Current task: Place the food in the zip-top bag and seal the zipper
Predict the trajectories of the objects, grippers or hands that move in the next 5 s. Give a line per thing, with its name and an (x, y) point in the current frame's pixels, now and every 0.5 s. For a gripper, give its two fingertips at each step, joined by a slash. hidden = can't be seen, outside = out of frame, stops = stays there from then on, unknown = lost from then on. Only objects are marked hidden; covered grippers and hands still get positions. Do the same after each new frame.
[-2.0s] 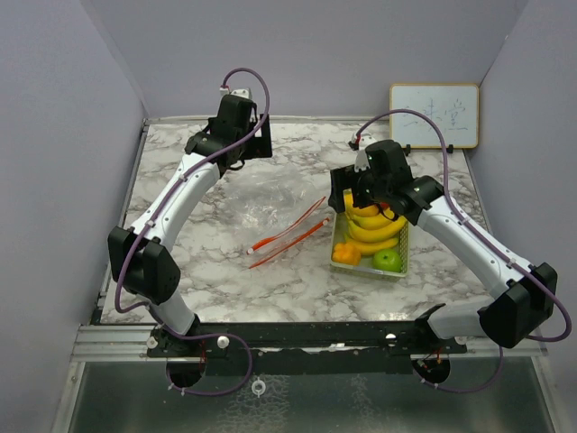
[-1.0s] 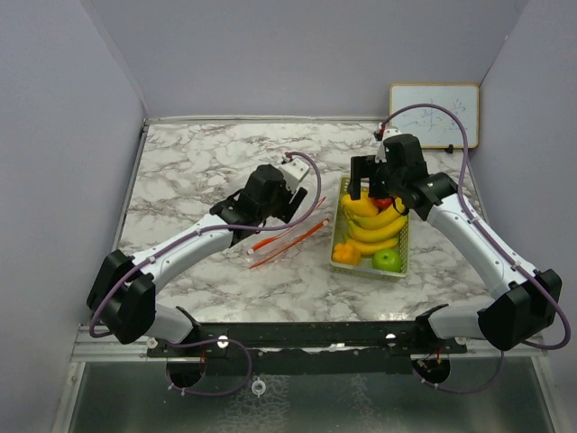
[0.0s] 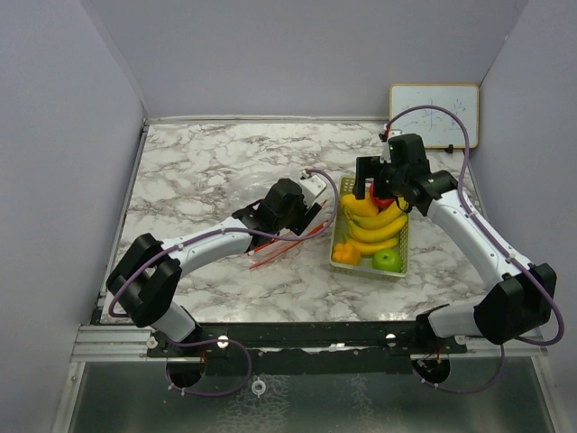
clear zip-top bag with orange zipper: (273, 207) (273, 207) (273, 207) (274, 206) (282, 191) (289, 181) (290, 182) (291, 180) (296, 174) (299, 171) (299, 170)
robot's left gripper: (291, 203)/(307, 218) (296, 199)/(314, 215) (298, 212)/(311, 225) (304, 217)/(304, 217) (312, 174)/(313, 174) (310, 151)/(310, 151) (315, 154)/(315, 154) (316, 154)/(316, 154) (316, 152)/(316, 152) (306, 160)/(307, 160) (290, 169)/(304, 165)
robot's right gripper: (355, 190)/(388, 188) (356, 193)/(388, 191) (356, 193)/(388, 192) (357, 193)/(389, 191) (344, 185)/(366, 180) (333, 183)/(349, 179) (308, 185)/(323, 181) (311, 179)/(322, 177) (300, 175)/(313, 174) (323, 170)/(325, 170) (326, 164)/(327, 164)

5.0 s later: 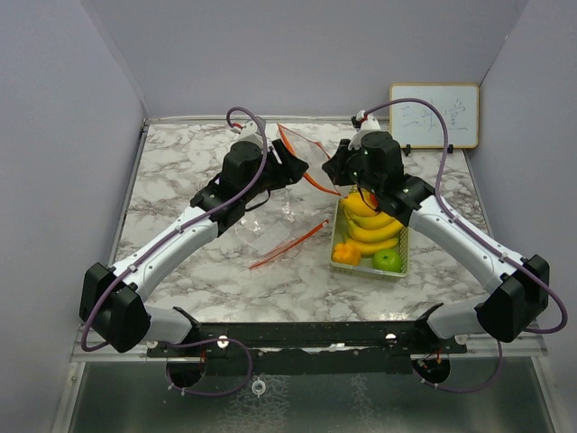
clear zip-top bag with orange zipper: (299, 170) (299, 164) (299, 159) (291, 182) (286, 203) (283, 206) (284, 207) stops
red apple: (381, 198) (381, 198) (381, 198) hidden hidden hidden (381, 198) (381, 198) (365, 192) (326, 185) (326, 184)
robot's left gripper: (292, 169)/(307, 165) (309, 175)/(317, 173) (306, 167)/(306, 167) (274, 182)/(274, 182) (278, 213)/(278, 213) (284, 211)/(285, 211) (291, 213)/(291, 213) (292, 212)/(292, 212) (295, 209)/(295, 209) (304, 206)/(304, 206) (311, 203)/(311, 203)
robot's right gripper: (325, 165)/(326, 164) (319, 159)/(320, 159) (323, 157)/(324, 157) (324, 166)/(325, 166) (324, 191)/(335, 191) (338, 177)/(372, 178) (367, 186)/(400, 186) (368, 193)/(396, 191) (359, 174)/(386, 173) (309, 190)/(319, 188) (310, 182)/(324, 182)

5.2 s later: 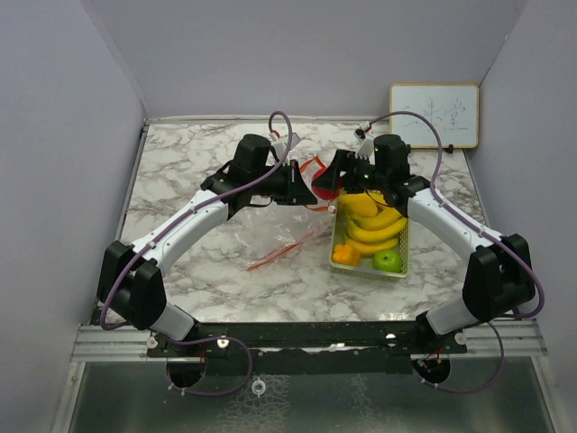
clear zip-top bag with orange zipper: (287, 210) (289, 213) (285, 215) (278, 215) (276, 215) (276, 215) (276, 215) (278, 217) (281, 220) stops
red apple: (325, 184) (310, 198) (282, 220) (264, 229) (261, 230) (261, 231) (261, 231) (261, 237) (264, 244) (268, 247) (268, 248)
orange bell pepper: (346, 253) (346, 253) (346, 253) (346, 253) (346, 254) (345, 245) (343, 223) (305, 219) (275, 224) stops
robot's left gripper: (317, 201)/(317, 201) (318, 206)/(318, 206) (314, 205)/(314, 205) (302, 222)/(302, 222) (300, 222)/(300, 222) (299, 224)/(299, 224) (300, 225)/(300, 225) (304, 223)/(304, 223) stops
robot's right gripper: (315, 182)/(333, 184) (312, 177)/(336, 178) (332, 185)/(360, 185) (345, 244)/(370, 244) (338, 249)/(364, 252) (339, 252)/(356, 254) (341, 221)/(359, 222) (317, 197)/(325, 197) (328, 193)/(344, 195) (360, 251)/(392, 254) (365, 263)/(396, 263)

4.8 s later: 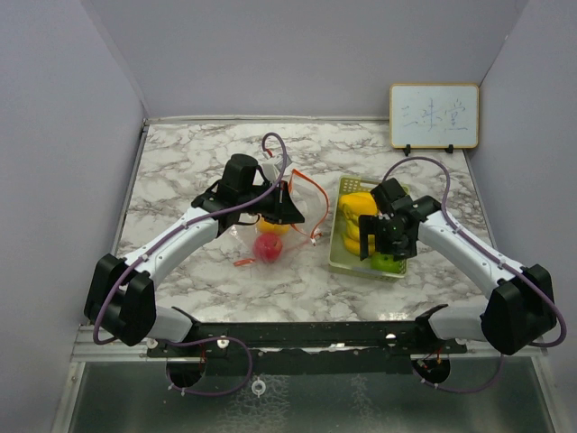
green apple: (387, 261) (383, 261) (348, 200) (323, 186) (311, 197) (300, 219) (297, 225) (296, 224) (285, 214) stops
yellow mango: (360, 205) (360, 205) (360, 205) (360, 205) (360, 205) (360, 205) (361, 203) (361, 200) (358, 192) stops
bunch of yellow bananas: (371, 231) (370, 230) (370, 230) (370, 230) (370, 230) (370, 230) (366, 229) (363, 227) (351, 215) stops
light green plastic basket: (370, 230) (370, 230) (370, 230) (370, 230) (370, 230) (370, 230) (367, 228) (364, 225) (356, 211) stops
robot's right gripper: (362, 257)/(395, 258) (368, 263)/(395, 263) (348, 198)/(372, 200) (309, 187)/(324, 193) (296, 185)/(323, 189) (324, 182)/(356, 184) (349, 199)/(380, 197) (347, 202)/(374, 194) (359, 191)/(364, 190) (347, 187)/(367, 184) (344, 199)/(366, 195)

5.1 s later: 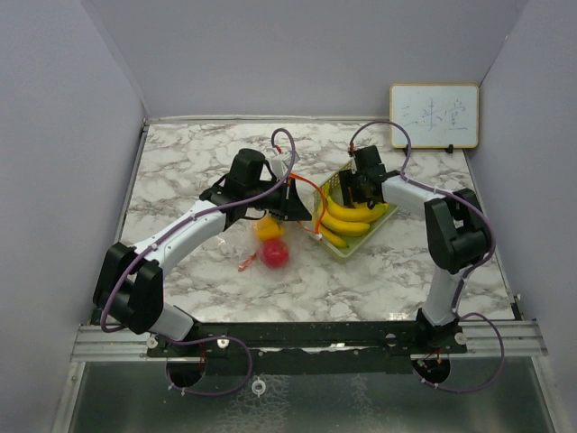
clear zip-top bag with orange zipper: (284, 224) (290, 221) (297, 218) (294, 224) (294, 221) (295, 221) (296, 221) (295, 218) (294, 214) (291, 217) (289, 217)
red apple: (274, 253) (282, 252) (290, 246) (289, 251) (289, 251) (288, 252) (288, 252) (287, 251) (282, 244) (277, 248) (277, 244)
orange bell pepper: (268, 227) (274, 227) (282, 224) (281, 229) (281, 228) (280, 229) (279, 229) (280, 227) (280, 219) stops
green apple: (283, 213) (284, 213) hidden (302, 213) hidden hidden hidden hidden (295, 204) (290, 214) (294, 206)
yellow mango: (360, 195) (360, 151) (342, 163) (323, 181) (307, 193) (310, 199) (312, 206) stops
robot's left gripper: (312, 218)/(312, 218) (318, 211)/(318, 211) (315, 230)/(315, 230) (313, 229)/(313, 229) (312, 222)/(312, 222) (308, 220)/(308, 220) (311, 219)/(311, 219) (309, 218)/(309, 218) (305, 211)/(305, 211) stops
robot's right gripper: (347, 199)/(368, 195) (350, 158)/(373, 156) (321, 170)/(332, 167) (313, 192)/(318, 191) (297, 198)/(302, 201) (302, 199)/(317, 202) (294, 203)/(319, 205) (308, 185)/(336, 179) (320, 199)/(336, 182) (311, 225)/(317, 205) (308, 232)/(313, 211)

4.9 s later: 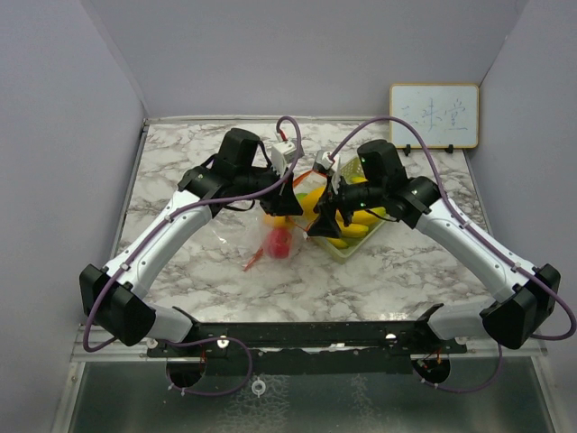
clear zip-top bag with orange zipper: (289, 216) (282, 223) (299, 223) (301, 223) (299, 224) (286, 213) (277, 207) (285, 214) (287, 221) (287, 218) (289, 230)
red apple: (279, 243) (269, 253) (285, 253) (286, 253) (285, 253) (272, 237) (261, 235) (262, 238) (265, 244) (263, 239) (268, 251)
orange bell pepper: (277, 217) (263, 226) (289, 230) (291, 230) (288, 228) (288, 221) (281, 225) (288, 237) (293, 246) (290, 242) (293, 247)
green apple: (296, 205) (286, 217) (302, 223) (304, 223) (304, 223) (308, 217) (298, 210) (307, 219) (312, 228) (309, 226) (309, 239)
yellow mango: (313, 202) (310, 203) (320, 213) (322, 215) (321, 217) (305, 200) (283, 202) (285, 212) (288, 216) (288, 214) (288, 223)
robot's left gripper: (304, 212)/(304, 212) (306, 213)/(306, 213) (307, 218)/(307, 218) (310, 218)/(310, 218) (310, 213)/(311, 215) (264, 180)/(282, 203) (259, 187)/(274, 203) (259, 178)/(275, 196) (278, 184)/(284, 191) (283, 189)/(284, 190) (278, 207)/(278, 208)
robot's right gripper: (307, 232)/(313, 211) (307, 234)/(311, 219) (317, 229)/(321, 210) (313, 237)/(313, 217) (313, 226)/(313, 224) (301, 208)/(302, 206) (280, 192)/(281, 191) (279, 193)/(280, 192) (280, 196)/(280, 194) (281, 195)/(282, 193) (287, 197)/(290, 181)

